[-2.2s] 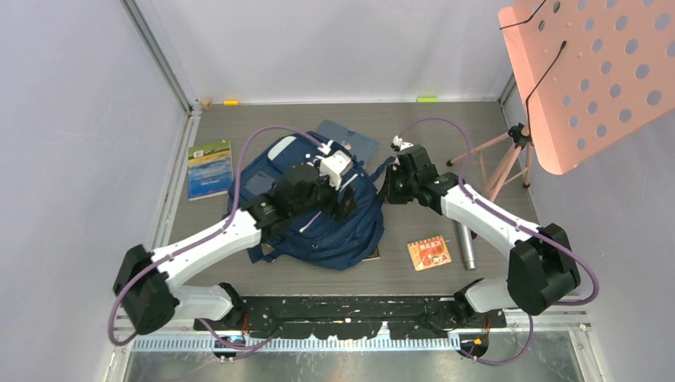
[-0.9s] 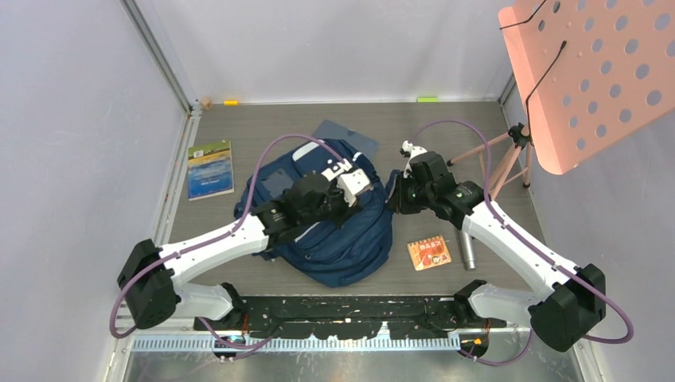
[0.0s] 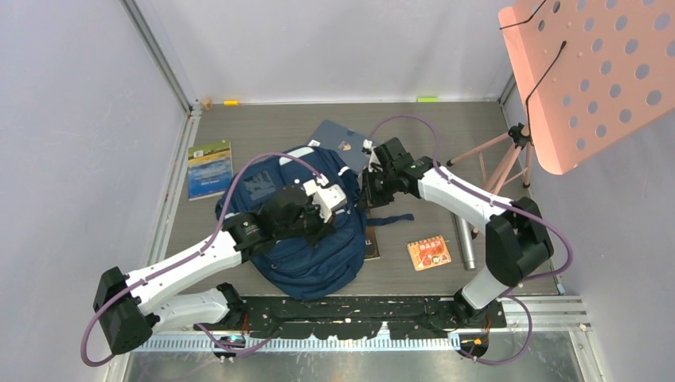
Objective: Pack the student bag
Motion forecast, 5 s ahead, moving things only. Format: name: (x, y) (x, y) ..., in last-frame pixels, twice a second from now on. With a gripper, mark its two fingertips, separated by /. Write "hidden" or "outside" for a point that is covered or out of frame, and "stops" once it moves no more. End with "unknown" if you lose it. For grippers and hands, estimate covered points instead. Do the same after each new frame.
robot's left gripper: (337, 231)/(337, 231) (333, 234)/(333, 234) (337, 234)/(337, 234) (346, 236)/(346, 236) (340, 235)/(345, 242) (326, 211)/(347, 230) (302, 213)/(326, 220) (304, 210)/(329, 216) (307, 208)/(331, 215) (314, 202)/(337, 207) (322, 207)/(347, 210)
robot's right gripper: (361, 207)/(362, 207) (351, 203)/(351, 203) (350, 194)/(350, 194) (351, 186)/(351, 186) (361, 163)/(375, 160) (355, 179)/(371, 177) (329, 207)/(343, 204) (332, 224)/(346, 222) (340, 237)/(350, 234) (339, 235)/(340, 235) (338, 234)/(339, 234)

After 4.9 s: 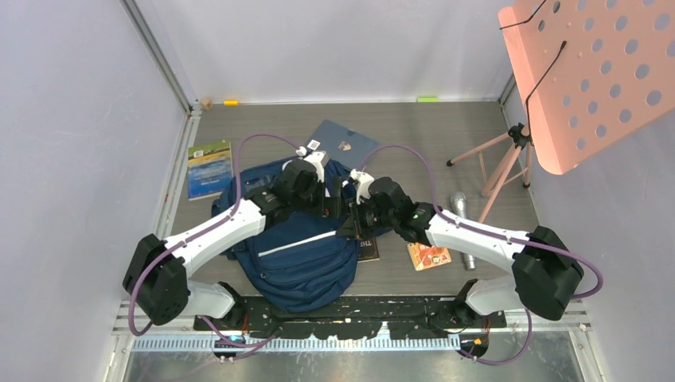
navy blue backpack: (292, 233) (291, 232) (288, 229) (284, 226) (283, 225) (283, 225) (284, 225) (285, 224) stops
robot's left gripper: (322, 206)/(347, 209) (335, 210)/(340, 211) (335, 194)/(335, 194) (320, 194)/(320, 194) (315, 195)/(315, 195) (315, 195)/(315, 195) (316, 194)/(316, 194) (315, 190)/(315, 190) (322, 163)/(322, 163) (317, 152)/(322, 151) (317, 200)/(338, 203)
robot's right gripper: (338, 234)/(339, 234) (339, 236)/(340, 235) (335, 222)/(337, 221) (319, 230)/(332, 217) (327, 227)/(339, 209) (322, 234)/(330, 212) (321, 239)/(326, 220) (322, 230)/(322, 230) (337, 234)/(337, 234) (334, 245)/(334, 245) (335, 240)/(335, 240)

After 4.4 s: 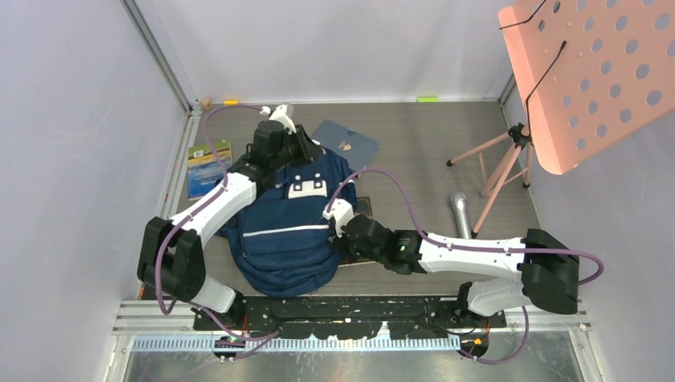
navy blue backpack: (289, 223) (288, 220) (287, 218) (287, 218) (288, 216) (291, 211) (297, 202) (301, 197) stops
dark brown paperback book: (354, 230) (354, 230) (354, 230) (354, 230) (354, 230) (356, 226) (362, 213) (368, 202) stops
robot's left gripper: (318, 151)/(322, 150) (317, 200)/(338, 202) (315, 217)/(337, 220) (330, 218)/(330, 218) (333, 213)/(333, 213) (339, 204)/(339, 204) (348, 187)/(348, 187) (343, 163)/(359, 162) (314, 180)/(338, 189) (302, 220)/(322, 237) (306, 227)/(310, 232)
robot's right gripper: (334, 245)/(334, 245) (335, 240)/(335, 240) (335, 240)/(335, 240) (336, 239)/(336, 239) (337, 241)/(338, 240) (336, 241)/(336, 241) (334, 234)/(335, 234) (335, 226)/(336, 226) (344, 225)/(344, 225) stops

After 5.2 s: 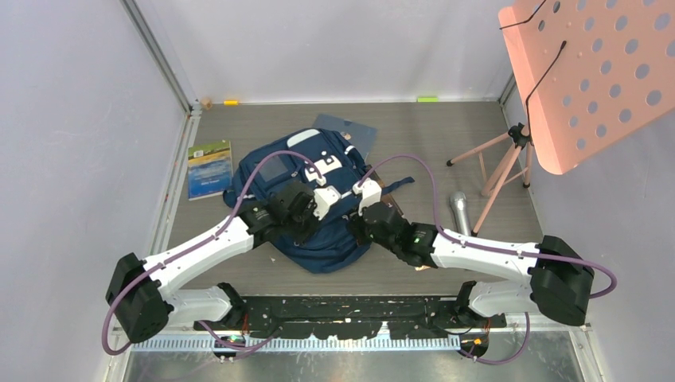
navy blue backpack: (306, 199) (315, 198) (324, 197) (326, 196) (326, 196) (326, 196) (326, 196) stops
dark brown paperback book: (371, 198) (378, 192) (385, 186) stops
robot's left gripper: (313, 232)/(313, 232) (336, 230)/(336, 230) (349, 225)/(349, 225) (321, 197)/(336, 203) (301, 218)/(313, 215) (309, 220)/(320, 216) (311, 222)/(320, 218) (312, 218)/(312, 218) (311, 215)/(311, 215) (313, 214)/(313, 214) (291, 211)/(311, 209)
robot's right gripper: (349, 225)/(349, 225) (361, 226)/(361, 226) (353, 238)/(353, 238) (351, 239)/(351, 239) (352, 238)/(352, 238) (352, 238)/(352, 238) (351, 240)/(351, 240) (339, 248)/(339, 247) (322, 246)/(322, 246) (316, 234)/(316, 234) (311, 227)/(333, 215)

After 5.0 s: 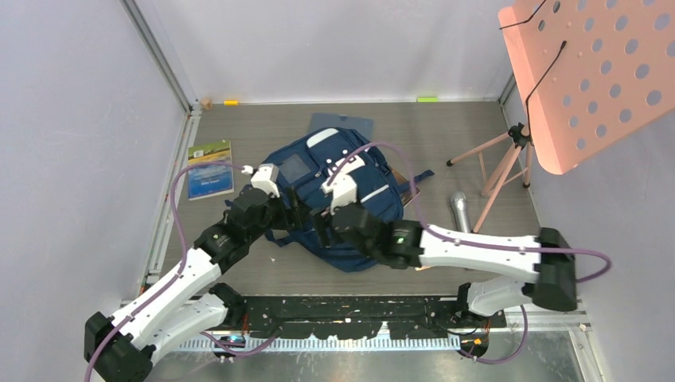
small orange notepad: (429, 253) (429, 253) (429, 253) (429, 253) (429, 253) (428, 253) (427, 252) (421, 246) (417, 247) (422, 245) (423, 245)
robot's left gripper: (291, 209)/(311, 209) (334, 223)/(352, 243) (338, 209)/(357, 231) (337, 207)/(354, 227) (335, 207)/(352, 226) (333, 203)/(347, 215) (341, 208)/(342, 209) stops
robot's right gripper: (315, 223)/(339, 211) (390, 201)/(423, 207) (427, 220)/(451, 243) (433, 237)/(452, 263) (427, 235)/(445, 261) (425, 238)/(443, 264) (425, 239)/(444, 264) (417, 235)/(438, 255) (411, 233)/(433, 251) (420, 232)/(433, 241) (407, 234)/(434, 249)

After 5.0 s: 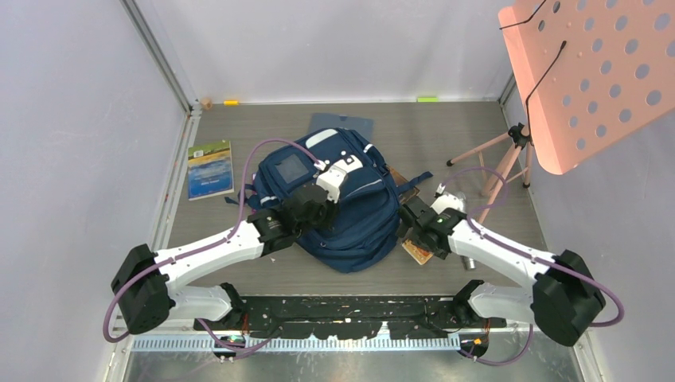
small orange notepad: (423, 245) (423, 245) (425, 248) (427, 248) (425, 242) (403, 222) (373, 217) (362, 212) (363, 212) (359, 211) (355, 210)
robot's right gripper: (407, 234)/(434, 250) (407, 235)/(433, 252) (412, 240)/(437, 259) (414, 244)/(435, 259) (417, 236)/(438, 250) (390, 223)/(412, 233) (359, 216)/(381, 223) (346, 209)/(374, 216) (351, 214)/(380, 221) (362, 219)/(382, 225) (355, 215)/(365, 218)

